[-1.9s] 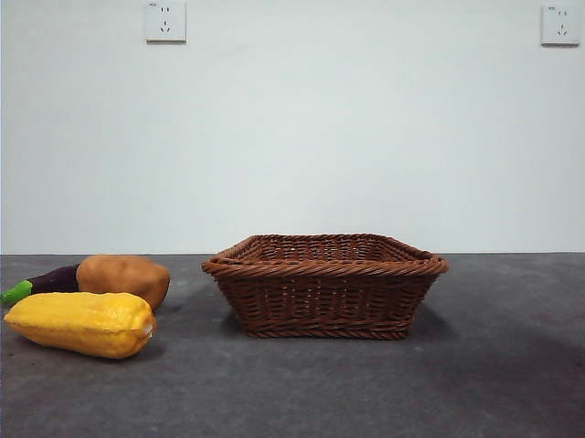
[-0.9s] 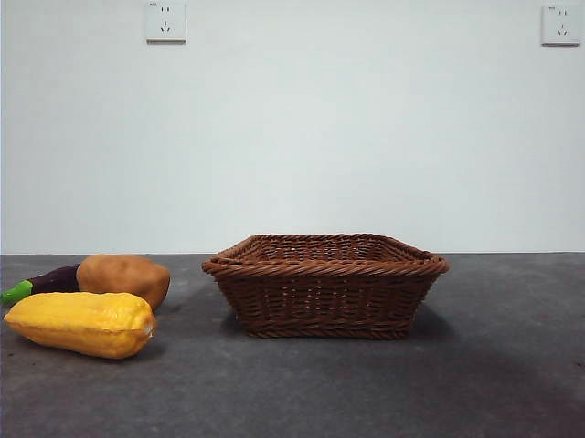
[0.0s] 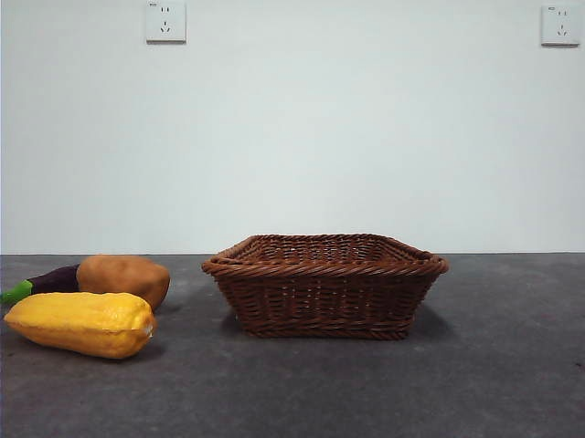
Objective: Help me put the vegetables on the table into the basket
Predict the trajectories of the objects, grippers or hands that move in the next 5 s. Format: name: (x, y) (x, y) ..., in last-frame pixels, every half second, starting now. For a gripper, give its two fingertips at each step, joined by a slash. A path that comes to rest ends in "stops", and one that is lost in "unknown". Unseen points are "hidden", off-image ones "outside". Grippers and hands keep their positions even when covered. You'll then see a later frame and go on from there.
brown wicker basket: (325, 286) (325, 286) (325, 286) (325, 286) (325, 286) (332, 285) (371, 211) (417, 90) (434, 52) (436, 38) (437, 27)
yellow corn cob: (82, 324) (82, 324) (82, 324) (82, 324) (82, 324) (82, 324) (82, 324) (82, 324) (82, 324) (82, 324) (94, 323)
left gripper: outside outside outside outside outside (0, 46)/(27, 11) (0, 66)/(31, 29) (0, 143)/(60, 102) (5, 277)/(119, 228) (12, 344)/(142, 291) (41, 351)/(133, 302)
right gripper: outside outside outside (474, 67)/(550, 114) (378, 195)/(447, 222) (372, 262)/(419, 279) (396, 191)/(408, 194) (437, 63)/(450, 66) (462, 20)/(475, 22) outside outside

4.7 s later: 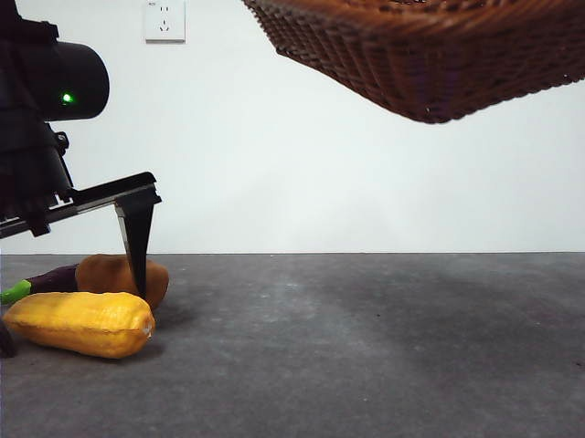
brown wicker basket: (437, 32) (437, 26) (435, 32) (437, 135) (410, 201) (397, 214) (398, 222) (399, 228) (406, 240) (414, 253) (414, 247)
yellow corn cob: (82, 324) (99, 323) (115, 301) (58, 112) (158, 32) (294, 155) (324, 211) (338, 222) (368, 249) (408, 269) (405, 260)
brown potato: (122, 286) (122, 286) (122, 286) (122, 286) (122, 286) (122, 286) (122, 286) (122, 286) (122, 286) (122, 286) (122, 260)
left gripper: (13, 356)/(144, 302) (53, 348)/(129, 302) (84, 304)/(143, 283) (31, 113)/(82, 105) (130, 31)/(196, 10) (265, 154)/(338, 133) (295, 182)/(378, 113) (70, 84)/(155, 39) (54, 223)/(144, 191) (69, 254)/(162, 222) (65, 260)/(159, 239)
right gripper: outside outside outside outside (429, 168)/(441, 171) (411, 177)/(423, 180) (412, 182)/(423, 184) (413, 183)/(425, 186) (418, 188)/(429, 191) (426, 192)/(438, 195) (425, 189)/(437, 192)

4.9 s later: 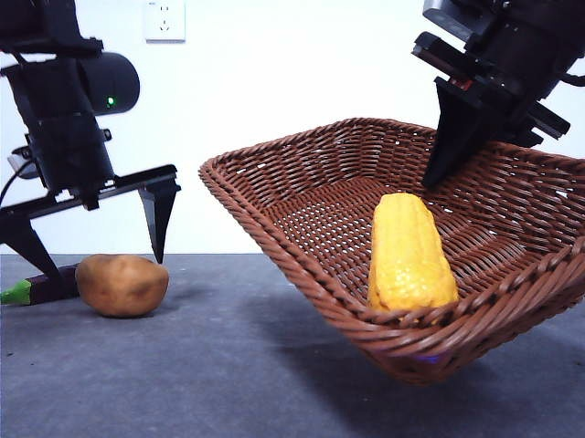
brown wicker basket: (414, 245) (412, 253) (405, 262) (329, 283) (322, 280) (323, 282) (342, 254) (379, 221) (394, 238) (393, 244) (394, 262)
yellow corn cob: (409, 260) (389, 259) (364, 259) (261, 271) (254, 267) (245, 273) (243, 240) (280, 199) (310, 217) (314, 233) (320, 266)
brown potato: (122, 286) (118, 159) (117, 37) (240, 82) (365, 209) (373, 238) (380, 216) (429, 172) (457, 185) (453, 196) (447, 221)
purple eggplant with green stem: (72, 281) (72, 281) (72, 281) (72, 281) (72, 281) (72, 281) (72, 281) (72, 281) (72, 281) (72, 249) (74, 167)
left gripper: (62, 285)/(160, 264) (75, 165)/(156, 143) (90, 49)/(155, 25) (203, 94)/(289, 74) (318, 221)/(427, 206) (303, 182)/(411, 140) (173, 97)/(261, 42) (43, 156)/(103, 155) (76, 242)/(123, 248) (73, 247)/(113, 254) (75, 165)/(106, 170)
right gripper: (425, 187)/(437, 190) (426, 199)/(438, 201) (423, 212)/(434, 214) (358, 237)/(370, 240) (359, 237)/(371, 240) (359, 238)/(371, 240) (370, 212)/(382, 215) (395, 172)/(408, 175) (405, 177)/(418, 180) (402, 182)/(415, 185) (400, 198)/(413, 201)

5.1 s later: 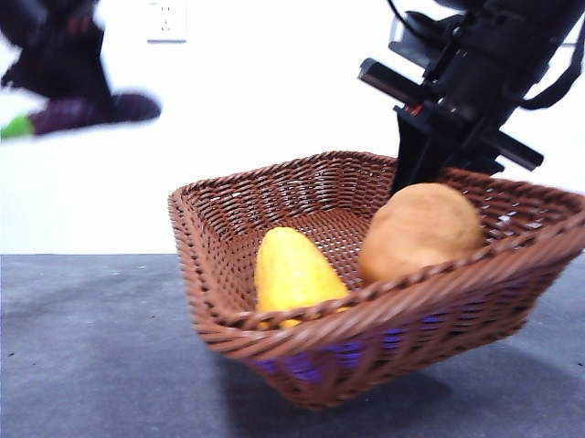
brown wicker basket: (382, 274) (306, 256) (289, 267) (320, 270) (347, 268) (410, 191) (469, 197) (489, 264) (490, 287) stops
yellow corn cob: (299, 285) (224, 252) (208, 259) (234, 266) (259, 263) (334, 189) (414, 202) (443, 266) (443, 284) stops
brown potato: (420, 240) (342, 234) (332, 235) (355, 242) (376, 241) (434, 165) (501, 173) (530, 244) (533, 270) stops
purple eggplant with green stem: (81, 114) (208, 45) (283, 170) (302, 217) (321, 233) (383, 163) (450, 176) (477, 246) (479, 269) stops
left gripper: (84, 111)/(113, 115) (195, 39)/(246, 23) (262, 173)/(310, 154) (242, 164)/(302, 99) (149, 93)/(207, 32) (66, 22)/(117, 0) (62, 17)/(108, 0) (85, 44)/(130, 0) (98, 58)/(142, 0) stops
right gripper: (387, 214)/(399, 216) (353, 216)/(365, 219) (344, 216)/(356, 218) (361, 223)/(373, 226) (377, 224)/(389, 227) (436, 154)/(447, 156) (495, 167)/(506, 170) (517, 245)/(527, 248) (517, 275)/(542, 279) (512, 276)/(562, 285) outside

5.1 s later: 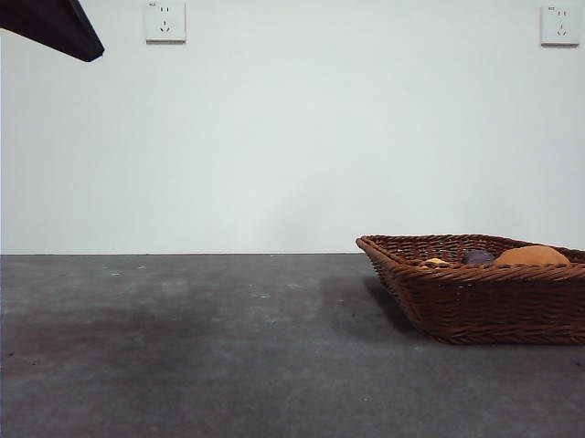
left gripper: (99, 58)/(142, 0) (99, 58)/(142, 0) (99, 56)/(142, 0) (107, 31)/(151, 0) outside outside outside outside outside outside outside
right gripper: outside outside outside outside (580, 46)/(583, 91) (559, 31)/(583, 80) (559, 31)/(583, 80) (559, 31)/(583, 80) outside outside outside

